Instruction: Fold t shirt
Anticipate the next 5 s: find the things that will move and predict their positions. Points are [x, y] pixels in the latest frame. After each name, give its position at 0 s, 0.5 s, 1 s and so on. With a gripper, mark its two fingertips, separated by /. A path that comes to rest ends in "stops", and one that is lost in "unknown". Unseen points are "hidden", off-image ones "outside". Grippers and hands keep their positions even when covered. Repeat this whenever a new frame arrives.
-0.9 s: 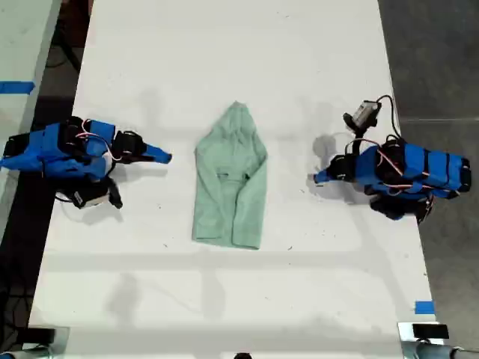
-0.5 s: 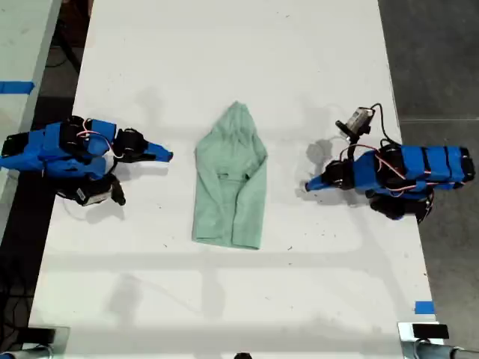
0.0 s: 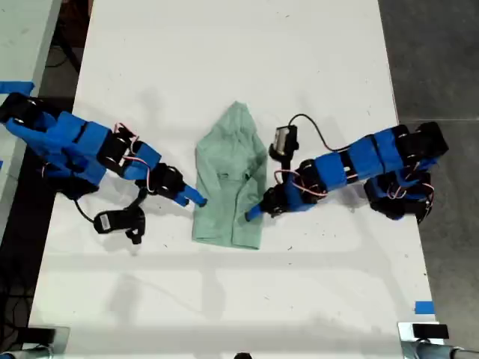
mint green hooded shirt: [231, 182] [231, 182] [230, 168] [230, 153] stops
robot's left gripper: [191, 202]/[199, 202] [201, 222]/[213, 223] [214, 227]/[215, 227] [207, 120]/[222, 117] [173, 93]/[189, 84] [168, 171]/[173, 167] [166, 153]/[172, 148] stops
robot's right gripper: [266, 210]/[283, 210] [257, 228]/[271, 227] [248, 228]/[249, 227] [256, 127]/[268, 133] [310, 122]/[311, 123] [316, 182]/[316, 182] [317, 188]/[324, 189] stops

